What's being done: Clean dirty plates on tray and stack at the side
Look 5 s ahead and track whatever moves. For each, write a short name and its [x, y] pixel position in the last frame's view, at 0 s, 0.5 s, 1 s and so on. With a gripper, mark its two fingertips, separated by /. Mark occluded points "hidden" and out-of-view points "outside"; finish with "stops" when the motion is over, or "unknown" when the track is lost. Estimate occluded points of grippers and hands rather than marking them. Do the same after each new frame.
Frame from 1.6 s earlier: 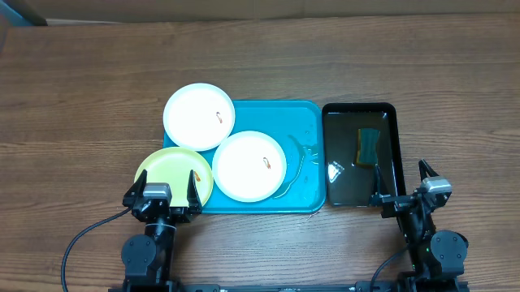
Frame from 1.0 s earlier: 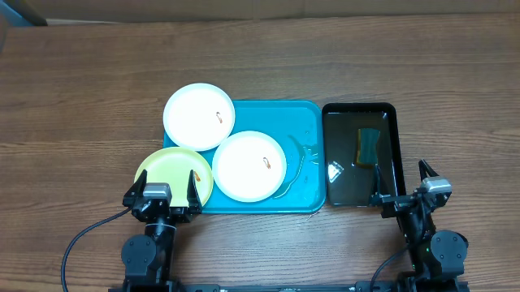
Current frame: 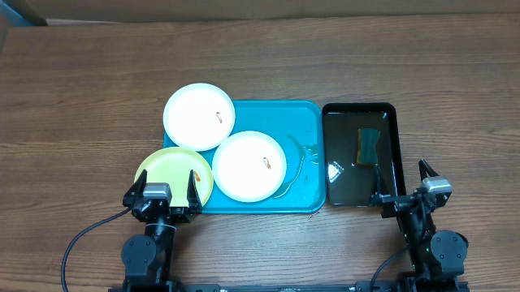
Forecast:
robot's right gripper: [376, 166]/[419, 162] [376, 167]/[419, 162] [376, 167]/[419, 162] [376, 166]/[419, 162] [376, 166]/[419, 162] [365, 171]/[403, 160] [384, 125]/[429, 120] [367, 105]/[389, 110] [359, 138]/[384, 144] [359, 165]/[373, 169] [361, 170]/[370, 173]

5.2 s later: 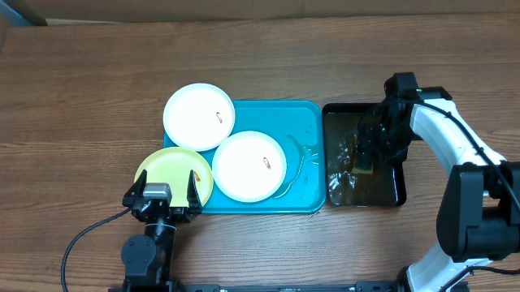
white plate: [249, 166] [249, 166] [249, 166] [249, 166] [249, 166] [249, 166] [249, 166] [249, 166] [249, 166] [251, 166] [259, 166]
robot's left gripper: [146, 172]/[190, 172] [146, 172]/[190, 172] [146, 172]/[190, 172] [133, 169]/[179, 167] [151, 163]/[196, 171] [177, 164]/[219, 153] [215, 154]/[225, 152] [210, 159]/[216, 159] [212, 158]/[219, 157] [213, 163]/[219, 163] [222, 163]/[228, 163]
robot's right gripper: [355, 153]/[376, 160] [355, 147]/[375, 153] [348, 153]/[368, 161] [343, 159]/[377, 172] [342, 149]/[375, 161] [341, 140]/[373, 152] stops

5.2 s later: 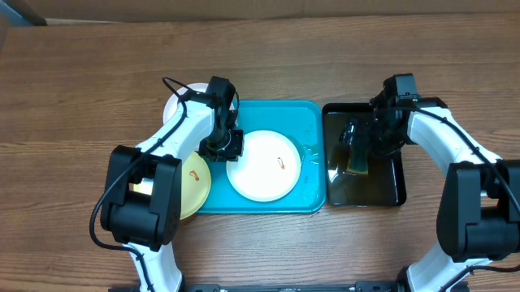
green and yellow sponge: [358, 157] [358, 157] [358, 157] [359, 160] [360, 167] [361, 173] [361, 174] hidden [359, 172] [354, 165] [354, 164]
robot's right gripper: [341, 139]/[373, 150] [341, 139]/[373, 150] [342, 132]/[374, 143] [351, 146]/[369, 151] [353, 151]/[364, 153] [350, 159]/[374, 165] [353, 152]/[378, 158] [353, 191]/[378, 198] [351, 188]/[366, 193] [354, 159]/[376, 165] [339, 158]/[358, 158]

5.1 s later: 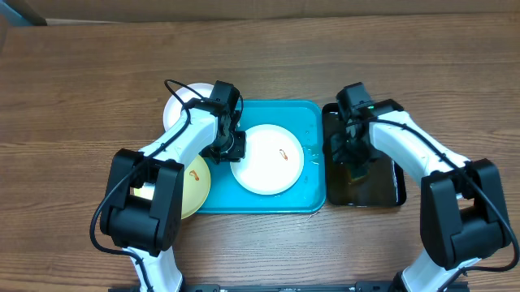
green and yellow sponge: [354, 165] [354, 163] [353, 161] [353, 161] [351, 161] [363, 151] [366, 145] [373, 146] [372, 146] [352, 141] [324, 136]
robot's right gripper: [338, 158]/[356, 157] [350, 149]/[363, 150] [343, 156]/[365, 159] [334, 161]/[370, 165] [350, 164]/[350, 164] [359, 152]/[359, 152] [367, 143]/[367, 143] [382, 141]/[382, 141] [373, 139]/[373, 139] [365, 139]/[365, 139] [302, 135]/[302, 135]

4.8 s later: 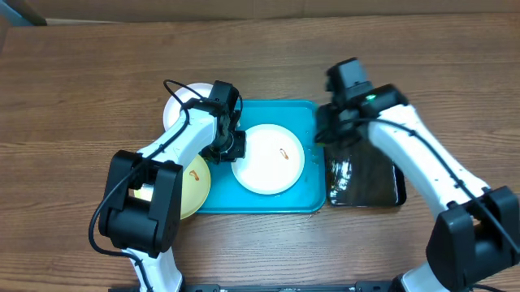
white plate: [268, 159] [268, 159] [268, 159] [267, 159] [266, 160] [266, 160] [270, 159] [261, 150] [266, 112] [306, 117] [338, 111]
green and yellow sponge: [324, 136] hidden [289, 161] [278, 164] [301, 144] [367, 139] [367, 160] stops
robot's left gripper: [233, 158]/[233, 158] [233, 158]/[234, 158] [233, 158]/[234, 158] [233, 159]/[234, 159] [232, 159]/[234, 159] [228, 159]/[238, 159] [235, 159]/[235, 159] [226, 146]/[226, 146] [229, 111]/[229, 111] [273, 109]/[273, 109] [305, 111]/[305, 111]
robot's right gripper: [324, 130]/[324, 130] [293, 143]/[293, 143] [291, 151]/[291, 151] [277, 160]/[277, 160] [282, 149]/[282, 149] [366, 141]/[366, 141] [356, 153]/[379, 161] [377, 118]/[413, 133] [386, 112]/[423, 127] stops

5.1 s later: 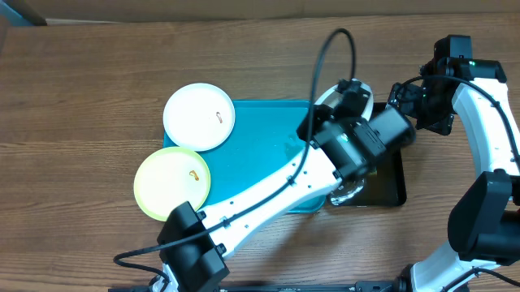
white plate: [344, 109] [349, 98] [341, 98] [291, 115] [153, 116] [105, 125] [108, 136] [110, 143] stops
robot's left gripper: [311, 110]/[311, 110] [315, 102]/[315, 102] [314, 101]/[314, 101] [253, 104]/[254, 104] [111, 128]/[111, 127] [64, 144]/[64, 144] [69, 155]/[88, 136] [114, 162]/[133, 143] [126, 191]/[149, 176] [127, 199]/[143, 188] [130, 202]/[147, 191]

